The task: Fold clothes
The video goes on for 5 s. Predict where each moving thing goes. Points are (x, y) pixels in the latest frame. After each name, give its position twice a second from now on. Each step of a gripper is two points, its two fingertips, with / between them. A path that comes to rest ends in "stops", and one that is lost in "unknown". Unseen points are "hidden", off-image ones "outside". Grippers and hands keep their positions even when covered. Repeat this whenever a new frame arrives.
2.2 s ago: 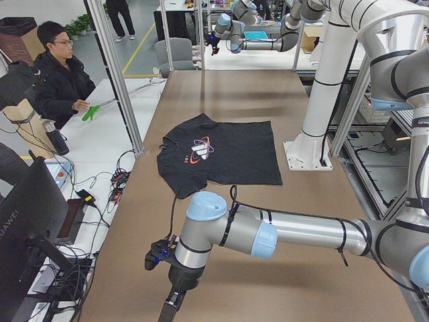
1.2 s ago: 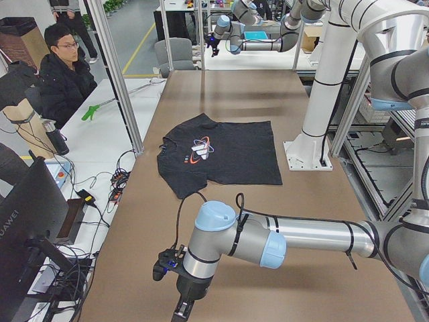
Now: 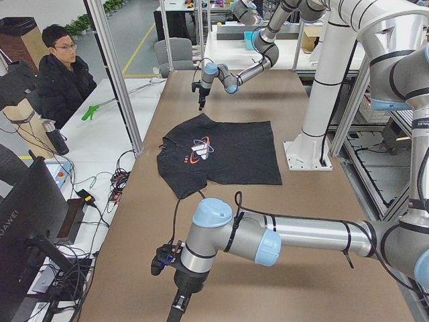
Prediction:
left gripper: (168, 321)/(170, 321) (166, 321)/(168, 319) (164, 321)/(167, 317) (165, 320)/(167, 315) (166, 318)/(168, 314) (167, 317)/(169, 313) (166, 275)/(169, 272) (166, 231)/(169, 231) (167, 202)/(171, 204) (170, 202)/(174, 203) (174, 201)/(178, 202)
right gripper: (199, 110)/(202, 110) (200, 112)/(203, 112) (200, 114)/(202, 114) (198, 114)/(200, 114) (196, 116)/(198, 116) (196, 123)/(198, 123) (199, 123)/(201, 123) (202, 123)/(204, 123) stops

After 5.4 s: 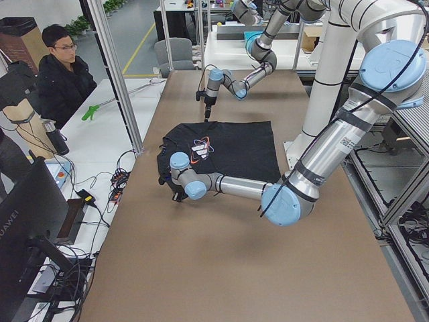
left gripper: (177, 201)/(180, 201) (177, 192)/(180, 193) (177, 184)/(179, 184) (179, 174)/(181, 175) (185, 161)/(187, 162) (188, 157)/(190, 158) (190, 156)/(192, 157) (191, 159)/(195, 160) (200, 159)/(205, 160) (215, 157)/(220, 158) (227, 155)/(233, 156)
right gripper: (205, 121)/(207, 121) (205, 121)/(207, 121) (205, 121)/(207, 121) (205, 121)/(207, 121) (205, 121)/(207, 121) (205, 121)/(207, 121) (206, 121)/(208, 121) (207, 119)/(209, 119) (218, 118)/(221, 118) (237, 118)/(240, 118) (254, 118)/(257, 118)

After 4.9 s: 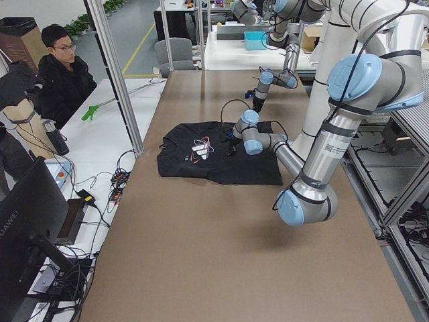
left gripper: (227, 155)/(233, 156) (227, 155)/(233, 155) (227, 154)/(233, 155) (227, 155)/(233, 156) (244, 167)/(249, 168) (263, 181)/(268, 183) (274, 185)/(280, 185) (282, 188)/(288, 187) (281, 186)/(285, 186) (280, 183)/(283, 185) (280, 174)/(283, 175)
right gripper: (253, 117)/(256, 118) (260, 118)/(263, 119) (266, 119)/(270, 120) (267, 119)/(271, 120) (268, 119)/(271, 120) (269, 119)/(271, 120) (269, 119)/(271, 120) (269, 119)/(271, 119) (268, 119)/(270, 119) (268, 119)/(270, 119) (269, 116)/(271, 116)

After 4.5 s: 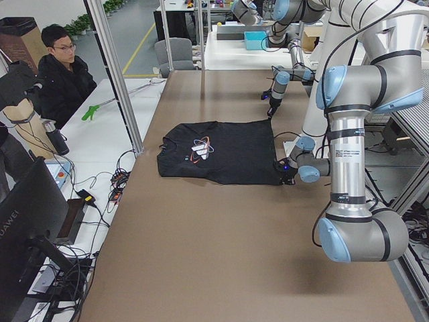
black printed T-shirt: (220, 152) (221, 151) (222, 150) (214, 150) (206, 151) (200, 151) (198, 150) (197, 150) (195, 150) (193, 153) (193, 153)
left gripper: (280, 183)/(283, 184) (280, 173)/(283, 174) (280, 164)/(282, 165) (253, 158)/(256, 159) (227, 156)/(231, 157) (210, 160)/(214, 160) (200, 163)/(204, 163) (191, 166)/(195, 166) (181, 169)/(185, 170) (174, 175)/(179, 175) (172, 173)/(178, 173)
right gripper: (268, 119)/(270, 119) (269, 115)/(271, 116) (270, 112)/(272, 112) (248, 106)/(250, 106) (225, 101)/(227, 101) (211, 97)/(213, 97) (203, 101)/(205, 101) (196, 105)/(197, 105) (188, 108)/(190, 109) (183, 108)/(187, 110) (194, 111)/(197, 113)

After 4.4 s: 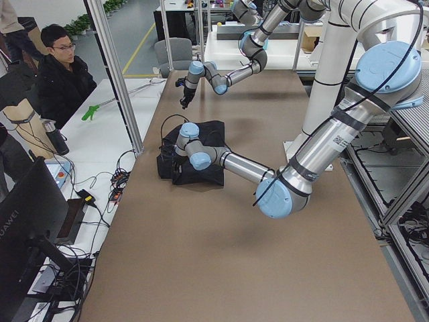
black printed T-shirt: (193, 153) (193, 153) (193, 153) (193, 153) (193, 153) (203, 151) (219, 147) (234, 144) (240, 143) stops
left gripper: (174, 175)/(180, 176) (172, 174)/(178, 173) (171, 172)/(177, 170) (169, 170)/(175, 167) (168, 167)/(175, 165) (168, 167)/(174, 165) (168, 169)/(175, 167) (168, 170)/(175, 169) (179, 172)/(185, 172) (197, 175)/(203, 175) (215, 178)/(220, 179)
right gripper: (182, 107)/(185, 109) (192, 111)/(195, 113) (203, 114)/(206, 116) (212, 118)/(215, 119) (218, 122)/(221, 123) (234, 123)/(237, 123) (254, 122)/(257, 122) (274, 121)/(278, 120) (278, 121)/(282, 120) (272, 121)/(276, 121) (265, 122)/(270, 123)

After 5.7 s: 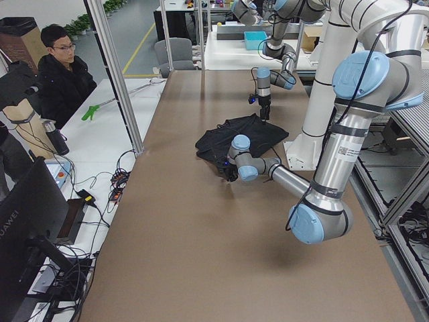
black printed T-shirt: (240, 143) (240, 143) (240, 143) (240, 143) (232, 146) (223, 150) (214, 154) (211, 154) stops
left gripper: (227, 180)/(233, 181) (229, 180)/(233, 180) (230, 179)/(233, 179) (231, 178)/(234, 179) (210, 171)/(213, 172) (186, 164)/(189, 165) (162, 157)/(165, 158) (162, 153)/(167, 153) (163, 158)/(168, 157) (164, 168)/(170, 168) (164, 174)/(170, 174)
right gripper: (262, 123)/(266, 123) (261, 122)/(265, 123) (261, 122)/(264, 123) (260, 121)/(264, 122) (257, 122)/(260, 122) (253, 122)/(255, 123) (249, 123)/(251, 123) (247, 124)/(250, 124) (246, 129)/(249, 129) (244, 136)/(248, 136) (243, 140)/(247, 140)

